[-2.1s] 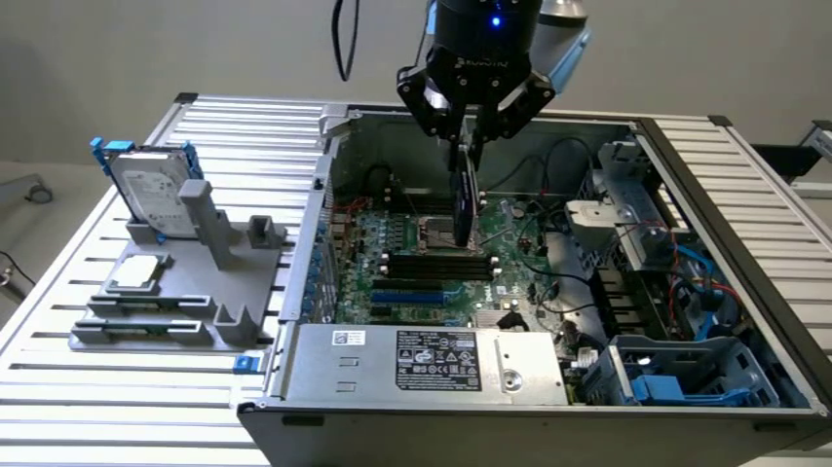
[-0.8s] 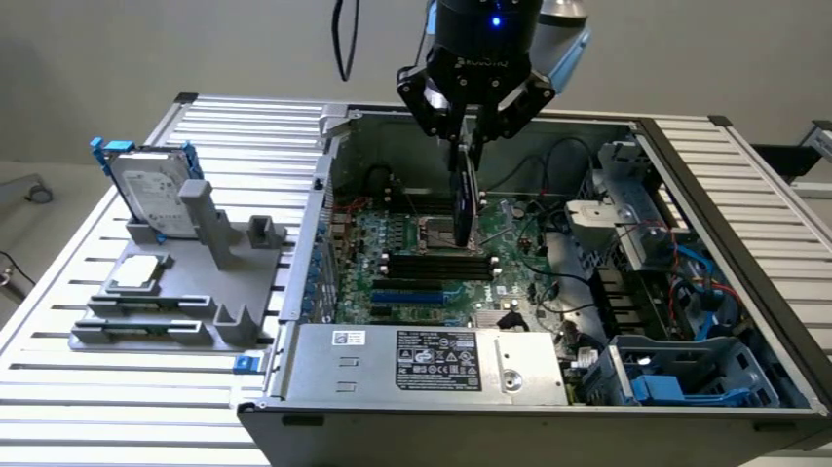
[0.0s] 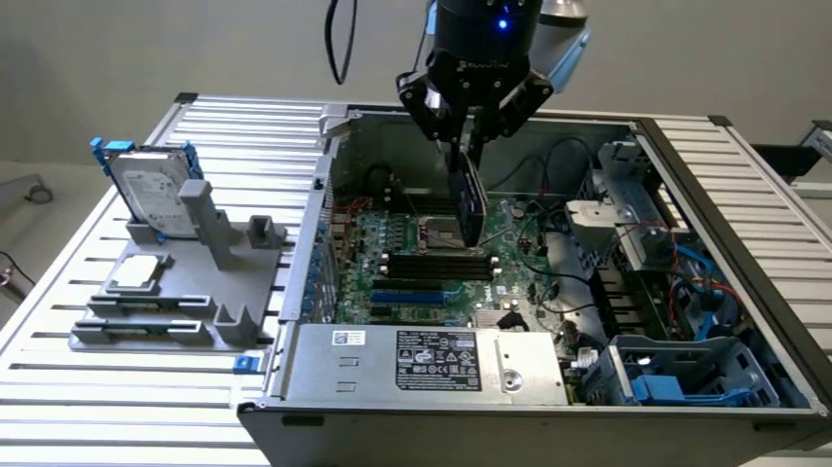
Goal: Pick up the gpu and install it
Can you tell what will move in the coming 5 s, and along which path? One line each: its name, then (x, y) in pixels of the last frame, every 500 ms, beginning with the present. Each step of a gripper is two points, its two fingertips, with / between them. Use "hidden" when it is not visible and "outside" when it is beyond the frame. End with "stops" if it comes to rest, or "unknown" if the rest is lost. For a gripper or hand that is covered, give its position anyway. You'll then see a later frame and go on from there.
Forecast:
gripper: (467, 164)/(451, 165) (466, 165)/(450, 167) (465, 166)/(449, 169) (463, 168)/(449, 172) (462, 169)/(448, 174) (461, 171)/(448, 176) (459, 172)/(447, 178) (458, 174)/(447, 181) (456, 175)/(447, 183) stops

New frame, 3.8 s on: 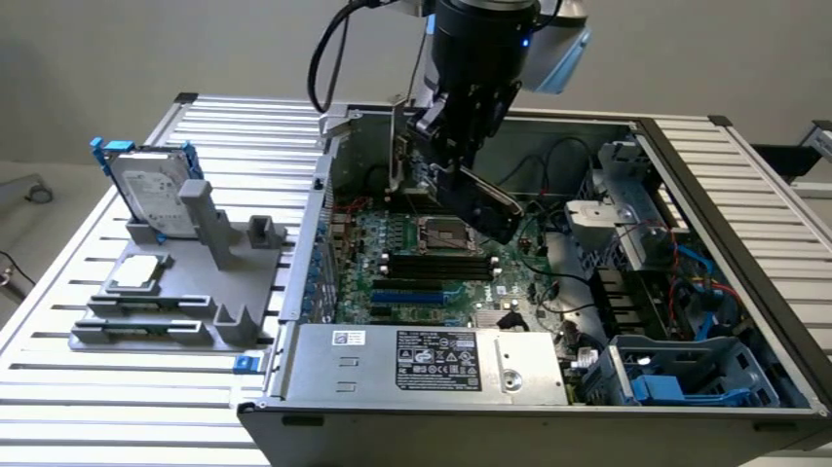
black graphics card: (462, 191) (460, 192) (459, 192) (458, 193) (457, 194) (455, 196) (453, 198) (451, 200) (449, 203) (447, 207) (443, 213)
gripper: (457, 174)/(447, 182) (455, 176)/(447, 184) (454, 178)/(447, 187) (453, 179)/(447, 189) (451, 181)/(447, 191) (450, 184)/(447, 194) (449, 186)/(447, 197) (448, 188)/(447, 199) (446, 191)/(447, 202) (445, 194)/(448, 205) (435, 200)/(437, 211)

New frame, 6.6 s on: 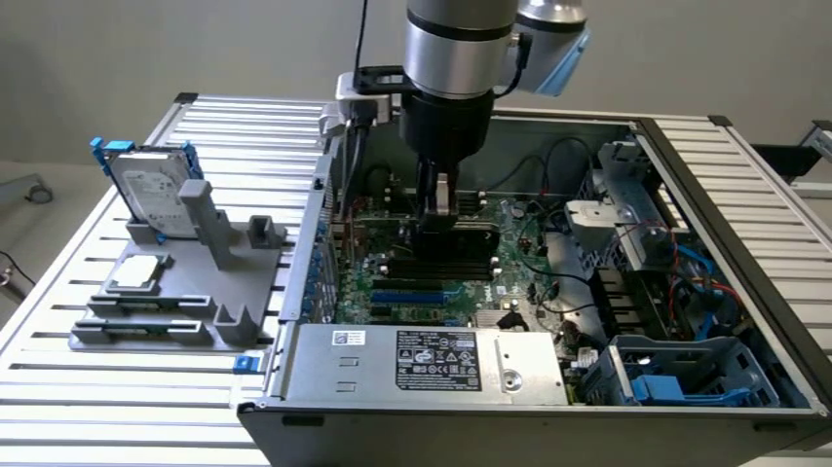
black graphics card: (428, 237) (425, 246) (422, 250) (420, 252) (418, 255) (416, 258) (415, 260) (414, 263) (413, 265) stops
gripper: (426, 228)/(427, 239) (423, 238)/(425, 249) (423, 240)/(424, 252) (418, 242)/(419, 253) (416, 245)/(417, 256) (414, 248)/(415, 259) (413, 250)/(414, 262) (413, 254)/(414, 266) (412, 258)/(413, 270) stops

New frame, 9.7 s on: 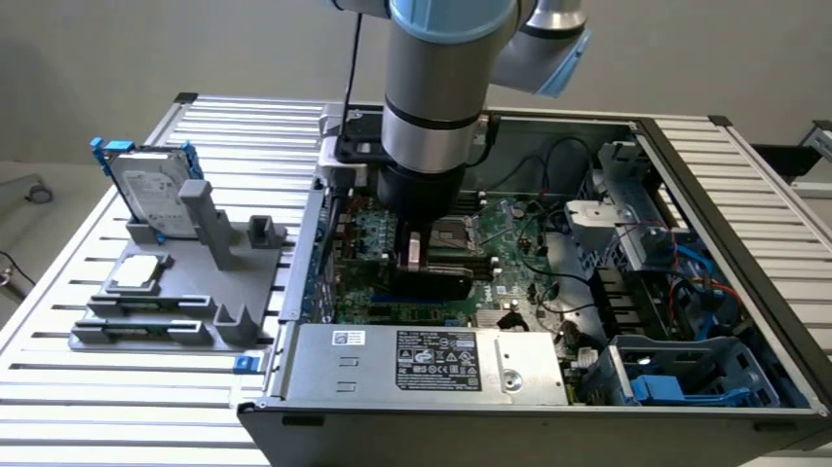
gripper: (404, 269)/(404, 281) (404, 270)/(404, 281) (404, 270)/(404, 282) (402, 270)/(402, 282) (402, 270)/(402, 281) (402, 265)/(402, 284) (402, 256)/(402, 282) (402, 247)/(403, 273) (403, 240)/(403, 266) (403, 244)/(403, 254) (403, 249)/(403, 249)

